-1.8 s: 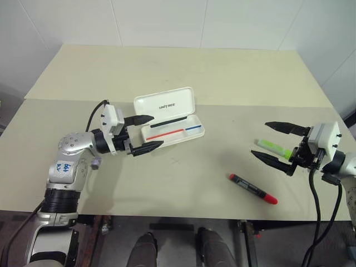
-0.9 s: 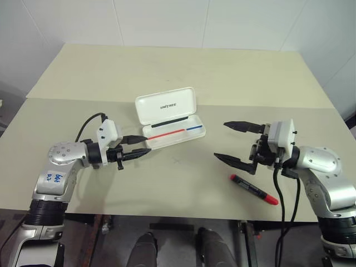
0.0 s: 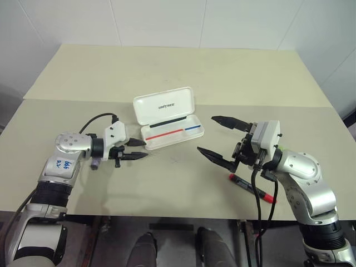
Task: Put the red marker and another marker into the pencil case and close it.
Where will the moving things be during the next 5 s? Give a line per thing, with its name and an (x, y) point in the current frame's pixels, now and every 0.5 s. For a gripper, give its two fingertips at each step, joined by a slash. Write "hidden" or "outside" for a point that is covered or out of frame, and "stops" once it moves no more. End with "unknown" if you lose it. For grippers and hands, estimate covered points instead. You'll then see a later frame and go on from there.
white pencil case: (169, 118) (169, 118) (169, 118) (169, 118) (170, 118) (172, 118) (184, 129) (188, 139) (186, 143) stops
left gripper: (146, 144)/(149, 154) (153, 148)/(154, 159) (154, 142)/(155, 152) (157, 140)/(159, 150) (159, 143)/(160, 151) (158, 146)/(159, 150) (165, 156)/(166, 160) (167, 165)/(168, 169) (170, 164)/(169, 176) (160, 153)/(158, 178) (147, 145)/(146, 174)
right gripper: (211, 117)/(197, 147) (211, 114)/(196, 144) (211, 113)/(195, 143) (212, 119)/(197, 149) (215, 129)/(204, 159) (219, 139)/(214, 171) (219, 137)/(214, 169) (219, 137)/(213, 169) (218, 137)/(212, 169) (234, 140)/(224, 167) (252, 158)/(239, 180)

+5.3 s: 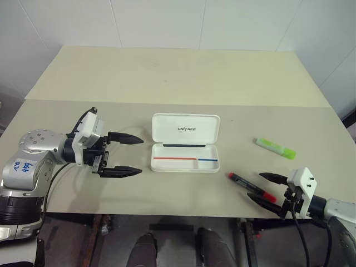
white pencil case: (186, 143) (186, 143) (186, 143) (186, 143) (185, 143) (182, 143) (182, 143) (182, 143) (182, 143) (181, 143) (179, 143)
red and black marker: (252, 187) (252, 185) (235, 169) (201, 147) (185, 149) (184, 153) (183, 153) (183, 153) (183, 153) (182, 153) (180, 152)
green highlighter: (276, 149) (276, 149) (276, 149) hidden (275, 148) (273, 146) (273, 146) (273, 146) (272, 146) (271, 144) (259, 140)
left gripper: (144, 142)/(142, 171) (144, 139)/(143, 168) (141, 139)/(140, 168) (137, 139)/(138, 168) (139, 140)/(140, 169) (142, 141)/(143, 170) (145, 139)/(145, 169) (148, 138)/(149, 168) (149, 137)/(150, 166) (148, 137)/(149, 166) (147, 138)/(147, 167)
right gripper: (259, 174)/(247, 194) (256, 181)/(250, 189) (238, 166)/(235, 174) (204, 144)/(203, 152) (187, 144)/(186, 154) (185, 139)/(185, 157) (194, 121)/(190, 150) (264, 122)/(254, 144) (280, 132)/(270, 149) (279, 141)/(273, 152) (267, 139)/(262, 148)

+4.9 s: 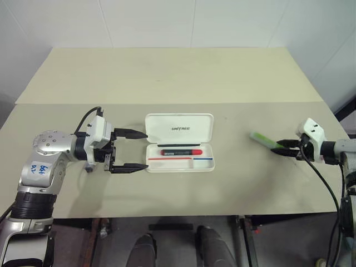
white pencil case: (179, 143) (179, 143) (179, 143) (179, 143) (179, 143) (179, 143) (180, 143) (183, 143) (186, 142) stops
green highlighter: (268, 142) (221, 138) (174, 157) (168, 164) (168, 164) (167, 165) (168, 165) (171, 164) (174, 163) stops
small purple eraser: (91, 165) (87, 167) hidden hidden hidden hidden hidden (92, 164) (94, 162) (97, 160) (101, 150)
left gripper: (148, 137)/(149, 166) (140, 142)/(140, 172) (131, 147)/(133, 176) (131, 146)/(133, 175) (131, 146)/(134, 174) (131, 145)/(134, 174) (115, 139)/(126, 163) (89, 138)/(113, 151) (83, 157)/(107, 160) (91, 156)/(103, 157) (96, 149)/(106, 147)
right gripper: (276, 142)/(270, 150) (228, 135)/(225, 146) (182, 152)/(179, 164) (173, 158)/(173, 170) (172, 153)/(173, 172) (170, 149)/(172, 174) (183, 130)/(183, 159) (218, 118)/(214, 149) (228, 116)/(221, 147) (222, 122)/(217, 154) (221, 127)/(218, 160)

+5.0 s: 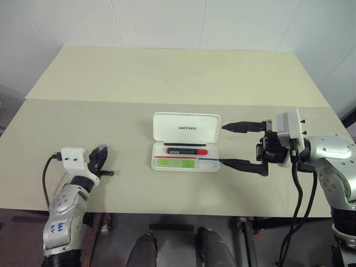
small purple eraser: (101, 150) (138, 144) (174, 145) (190, 156) (202, 161) (210, 160) (209, 164) stops
left gripper: (96, 149)/(106, 147) (137, 141)/(143, 145) (178, 141)/(180, 150) (195, 151)/(196, 160) (205, 158)/(207, 165) (212, 156)/(215, 163) (215, 155)/(216, 168) (212, 137)/(214, 164) (192, 129)/(194, 148) (172, 121)/(174, 132) (162, 115)/(164, 120)
right gripper: (221, 127)/(218, 160) (234, 128)/(227, 159) (249, 128)/(237, 157) (253, 135)/(240, 164) (253, 134)/(239, 164) (253, 131)/(237, 161) (252, 131)/(236, 161) (250, 130)/(234, 160) (245, 129)/(231, 159) (239, 127)/(228, 157) (235, 126)/(225, 156)

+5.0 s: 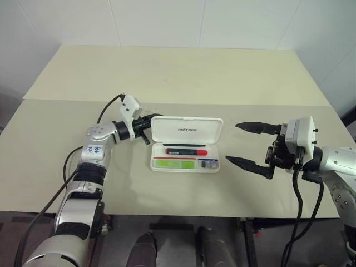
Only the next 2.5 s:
white pencil case: (186, 144) (186, 150) (186, 156) stops
left gripper: (162, 115)/(164, 120) (167, 134)/(168, 138) (172, 154)/(172, 157) (176, 157)/(177, 160) (155, 130)/(157, 134) (136, 125)/(146, 143)
right gripper: (235, 126)/(225, 156) (236, 125)/(225, 156) (236, 125)/(224, 155) (235, 123)/(222, 153) (237, 122)/(224, 150) (245, 121)/(231, 148)

